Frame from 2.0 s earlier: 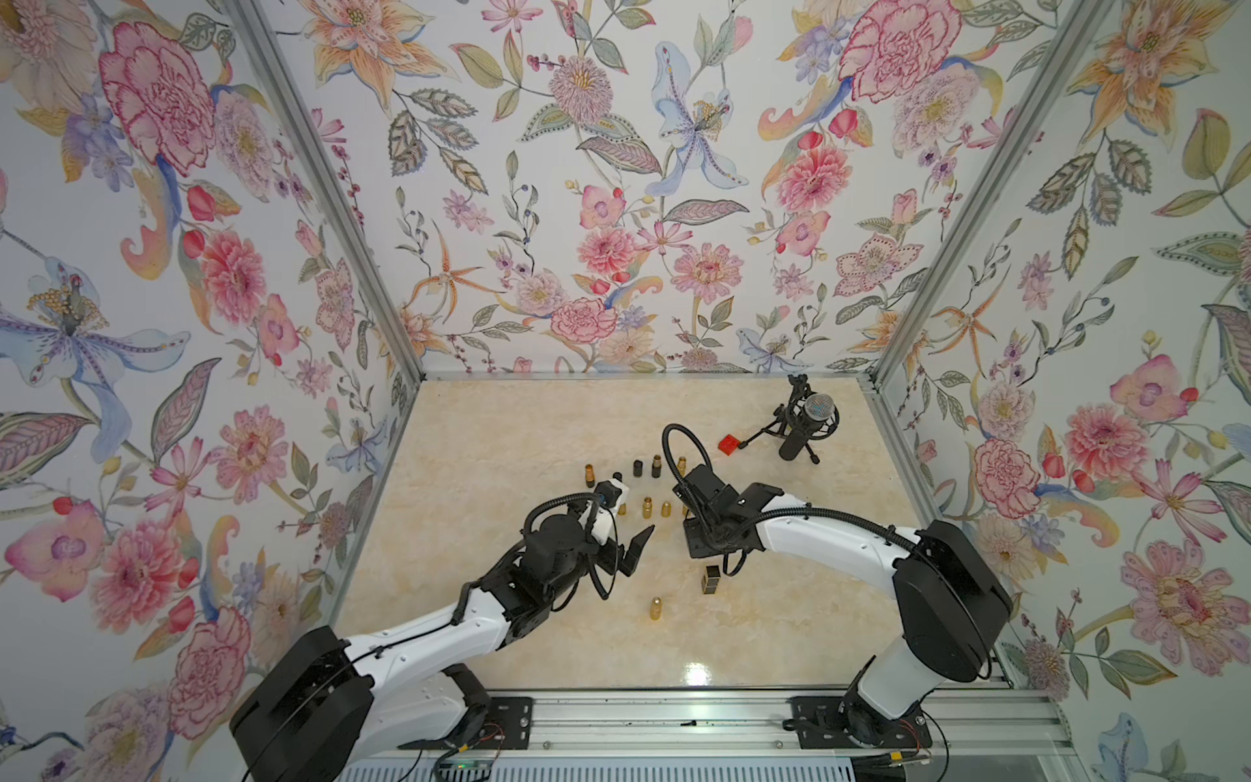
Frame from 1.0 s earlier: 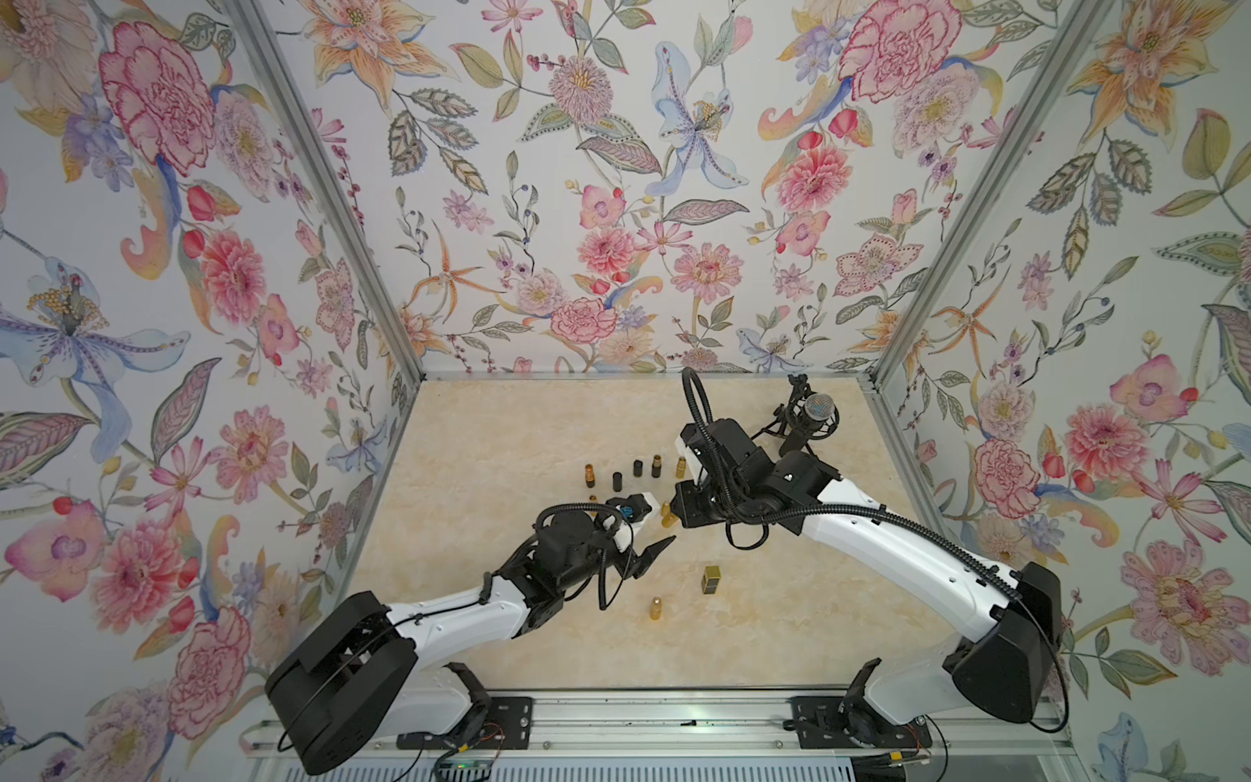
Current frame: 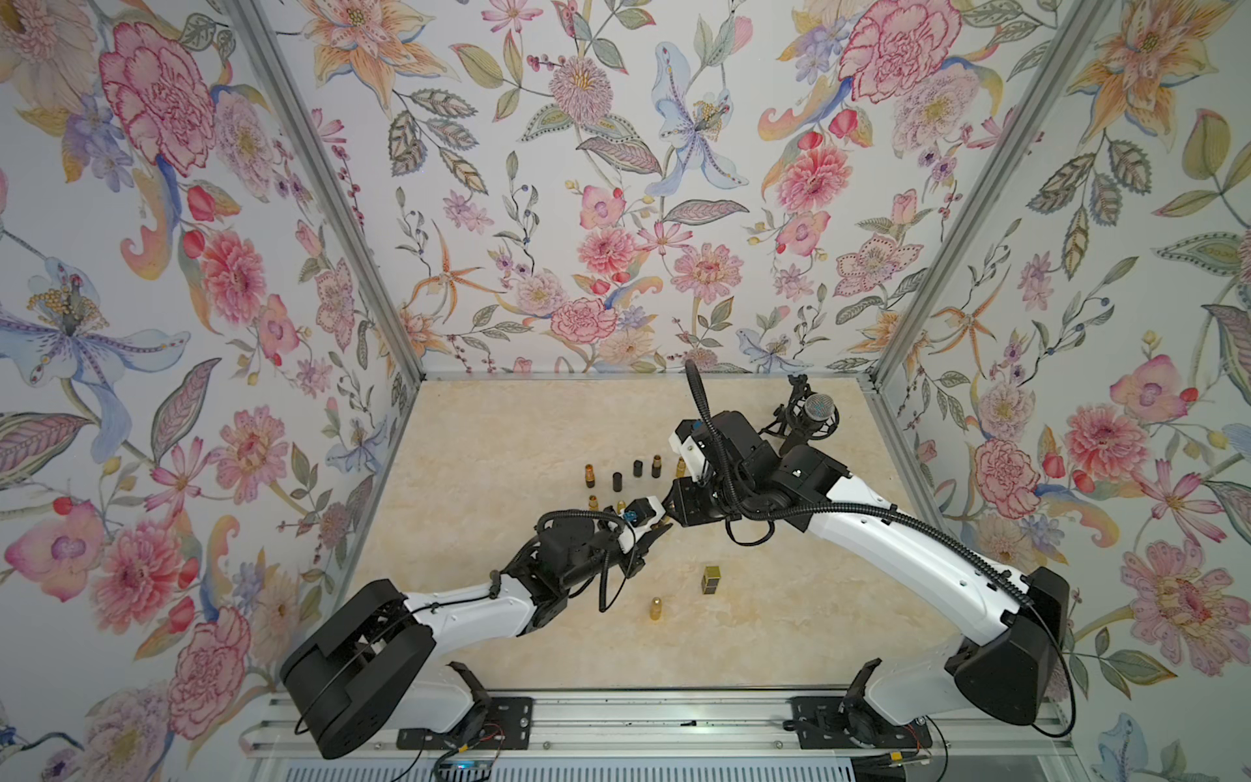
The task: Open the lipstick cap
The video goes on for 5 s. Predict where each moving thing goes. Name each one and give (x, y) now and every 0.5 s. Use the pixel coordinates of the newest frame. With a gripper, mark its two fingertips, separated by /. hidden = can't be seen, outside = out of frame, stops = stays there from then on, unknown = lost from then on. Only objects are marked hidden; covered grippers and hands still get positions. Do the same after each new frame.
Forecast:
slim gold lipstick base: (661, 524) (659, 524) (648, 530) (613, 529) (586, 528) (579, 528) (579, 528) (579, 528) (589, 522) stops
slim gold lipstick cap: (669, 514) (667, 513) (671, 503) (676, 499) hidden hidden hidden (628, 542) stops
left gripper: (659, 520)/(669, 526) (657, 520)/(667, 526) (644, 528)/(654, 534) (609, 527)/(626, 533) (581, 527)/(600, 532) (573, 530)/(592, 534) (573, 530)/(592, 534) (573, 530)/(592, 534) (583, 520)/(600, 526) stops
right gripper: (670, 516)/(663, 504) (667, 514)/(661, 503) (673, 506)/(667, 496) (672, 509)/(664, 499) (641, 538)/(634, 528) (626, 545)/(616, 537) (630, 543)/(618, 533) (634, 540)/(619, 529) (628, 533)/(614, 518) (609, 528)/(596, 512) (604, 522)/(594, 510)

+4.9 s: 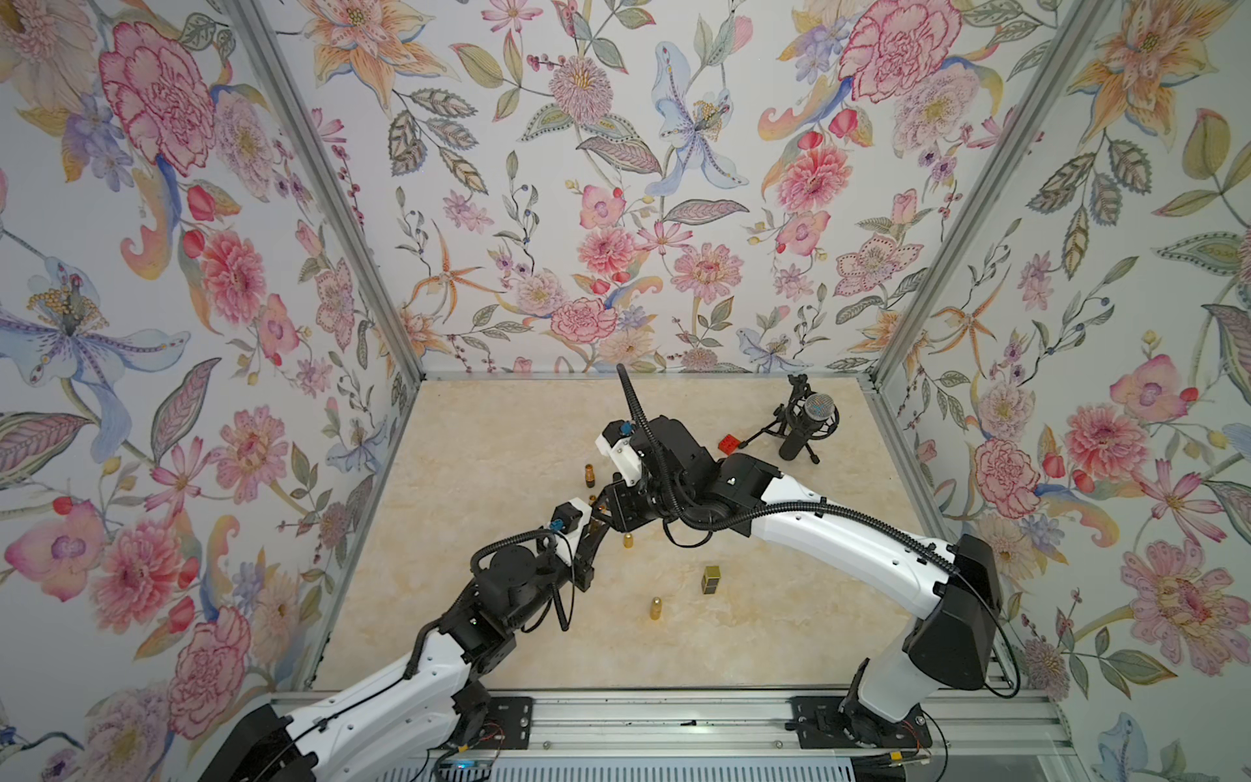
left gripper: (590, 518)/(606, 524) (590, 518)/(606, 524) (584, 518)/(615, 529) (569, 520)/(615, 532) (528, 520)/(578, 520) (514, 522)/(565, 518) (512, 522)/(563, 518) (512, 522)/(563, 518) (512, 522)/(563, 518) (529, 522)/(579, 524) (548, 529)/(597, 537)
right gripper: (604, 522)/(594, 510) (602, 520)/(594, 510) (606, 517)/(597, 507) (612, 518)/(602, 508) (606, 533)/(595, 525) (599, 540)/(586, 533) (598, 542)/(584, 534) (598, 542)/(584, 534) (600, 542)/(584, 533) (626, 543)/(610, 527) (654, 591)/(635, 576)

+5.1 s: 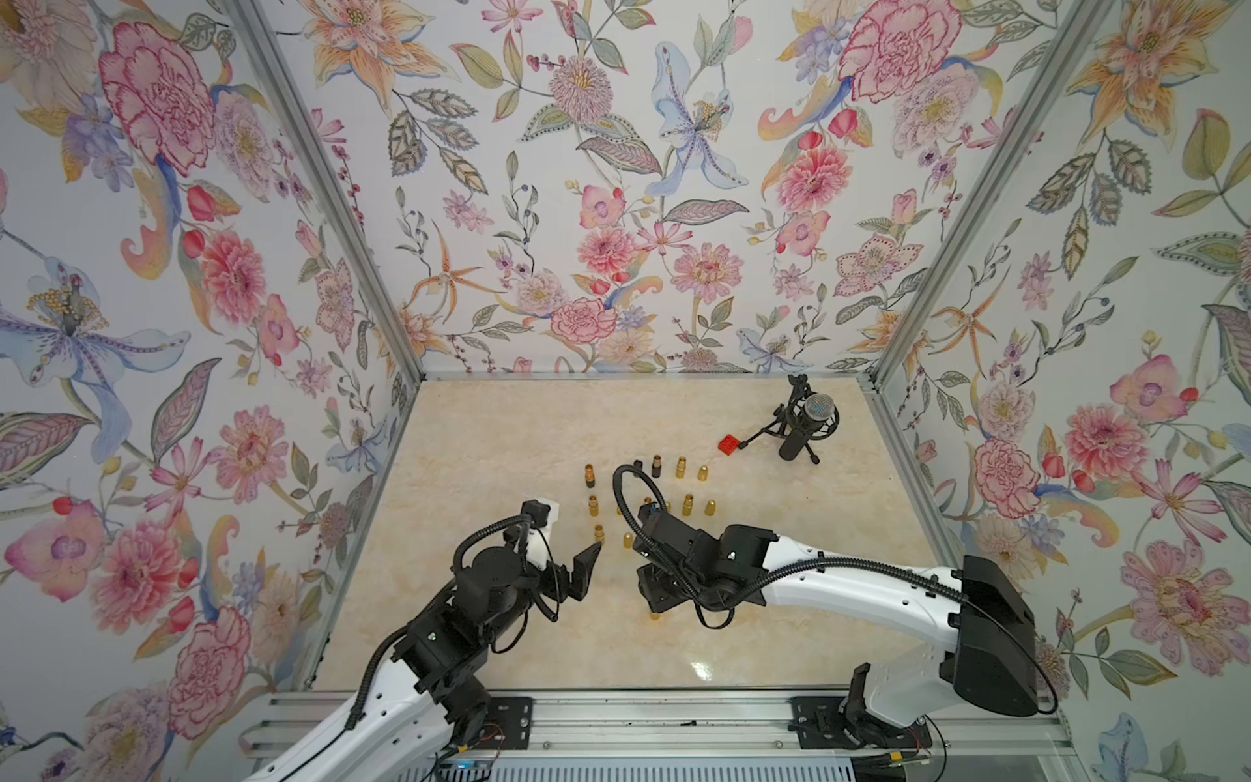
round gold lipstick base: (655, 612) hidden hidden hidden hidden (662, 571) (667, 558) (667, 559) (667, 557) (663, 551) (647, 547)
left gripper: (553, 532)/(602, 542) (555, 534)/(602, 543) (553, 534)/(600, 543) (553, 534)/(600, 543) (561, 531)/(605, 542) (597, 532)/(633, 551) (647, 552)/(665, 576) (663, 550)/(676, 564) (664, 551)/(675, 561) (657, 548)/(666, 559) (639, 545)/(651, 557)
right gripper: (661, 608)/(641, 594) (662, 614)/(642, 607) (661, 614)/(644, 608) (661, 612)/(646, 608) (663, 602)/(651, 596) (671, 570)/(663, 559) (678, 554)/(670, 544) (678, 554)/(670, 545) (678, 552)/(670, 542) stops

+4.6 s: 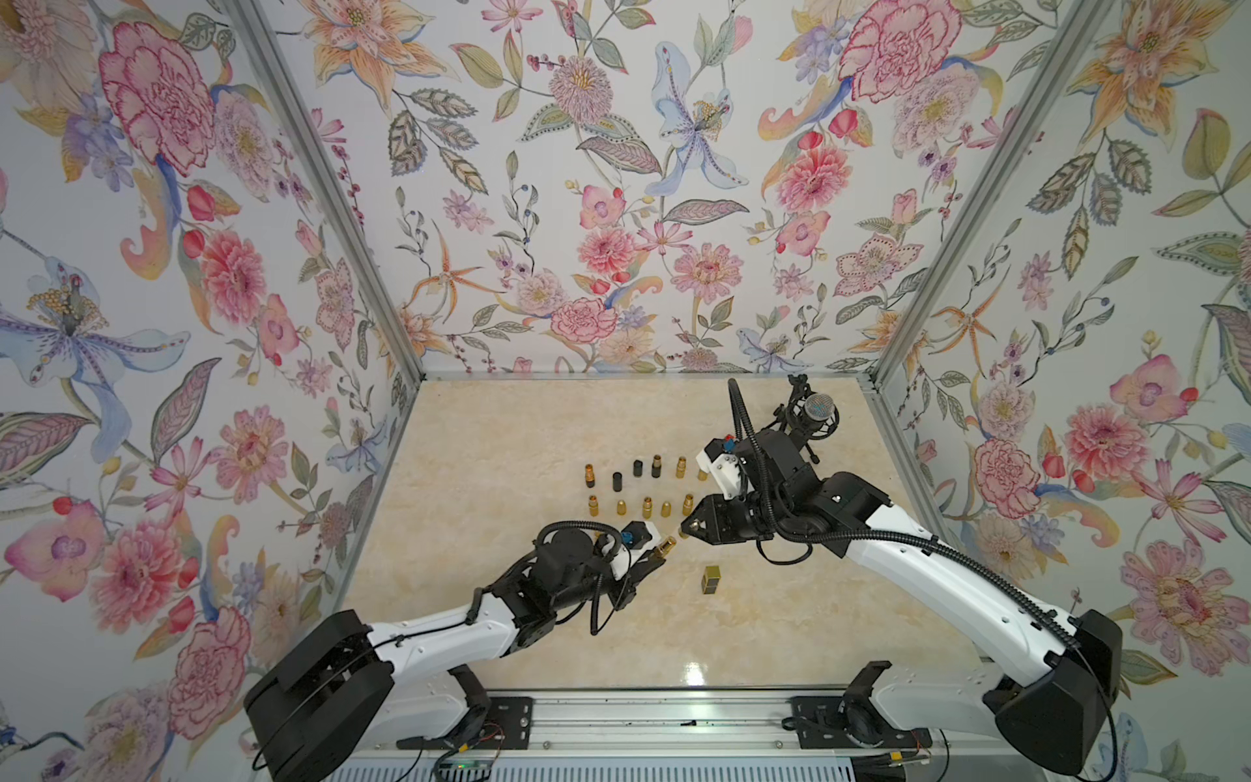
round gold lipstick base: (663, 549) (643, 546) (625, 544) (619, 545) (618, 543) (621, 540) (630, 532) (633, 534) stops
left gripper: (655, 547)/(665, 559) (636, 544)/(647, 556) (617, 542)/(631, 553) (609, 543)/(625, 555) (608, 543)/(623, 555) (612, 540)/(627, 552) (623, 532)/(636, 542) (628, 532)/(640, 542) (629, 532)/(641, 542) (627, 530)/(644, 543) (615, 529)/(646, 549)
right gripper: (688, 536)/(680, 526) (681, 547)/(672, 538) (674, 557)/(664, 549) (675, 555)/(662, 549) (677, 553)/(661, 545) (676, 547)/(661, 533) (665, 546)/(652, 530) (649, 546)/(636, 529) (643, 536)/(633, 525) stops

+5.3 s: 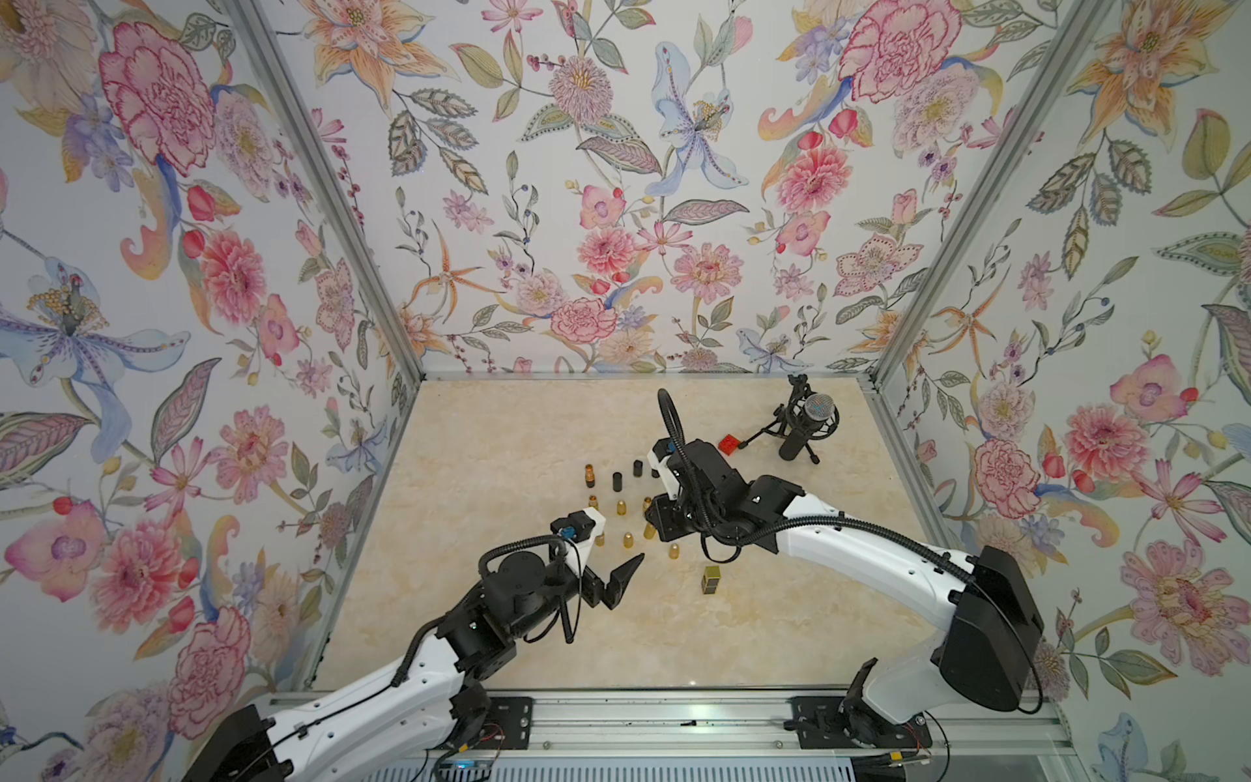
square black lipstick base: (710, 585) (710, 585) (710, 585) (710, 585) (710, 585) (710, 585) hidden hidden hidden (696, 583) (686, 565)
left gripper: (606, 530)/(645, 553) (581, 536)/(623, 553) (579, 536)/(622, 553) (579, 536)/(622, 553) (582, 536)/(623, 553) (600, 532)/(636, 553) (629, 537)/(657, 561) (641, 542)/(665, 567) (641, 542)/(665, 567) (641, 542)/(665, 565) (672, 553)/(690, 583)
right gripper: (655, 530)/(645, 518) (655, 547)/(645, 538) (651, 553)/(639, 543) (652, 553)/(640, 543) (658, 549)/(644, 538) (689, 554)/(672, 539) (712, 577)/(694, 564) (715, 586)/(697, 579) (711, 585)/(698, 579) (704, 581)/(692, 571) (700, 561)/(690, 549)

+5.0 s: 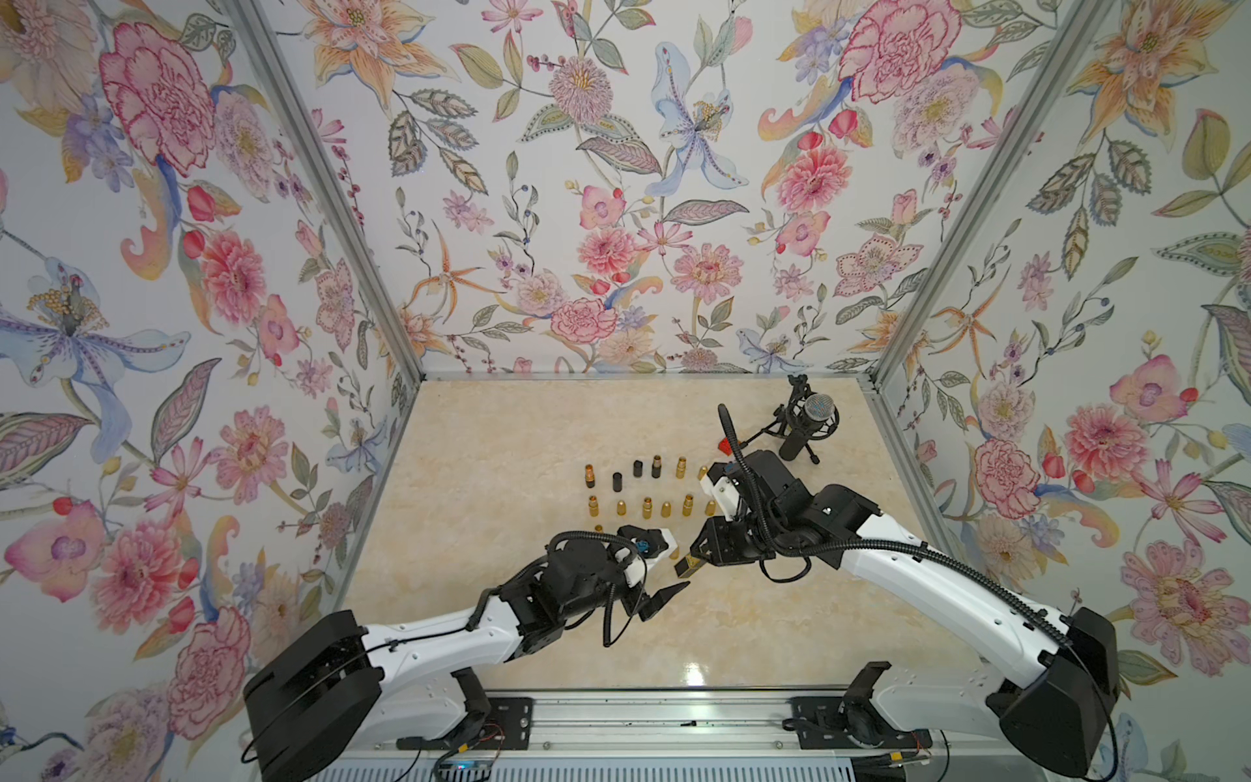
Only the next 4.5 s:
square black lipstick base: (686, 565) (688, 562) (688, 560) (680, 558) (653, 552) (645, 545) (642, 543) (641, 543) (646, 536) (652, 532)
square gold lipstick cap: (696, 559) (699, 555) (699, 552) (702, 546) (725, 526) hidden hidden (721, 563) stops
left gripper: (672, 553)/(690, 583) (683, 555)/(694, 574) (685, 555)/(695, 569) (676, 553)/(687, 565) (647, 550)/(657, 562) (639, 543)/(650, 555) (634, 542)/(647, 553) (633, 542)/(647, 553) (640, 534)/(653, 544) (646, 530)/(660, 540)
right gripper: (700, 561)/(690, 549) (701, 558)/(693, 546) (701, 555)/(693, 544) (702, 548)/(694, 536) (728, 533)/(720, 522) (734, 558)/(723, 550) (727, 566)/(714, 558) (727, 564)/(710, 554) (705, 551)/(691, 534) (679, 543)/(667, 525)

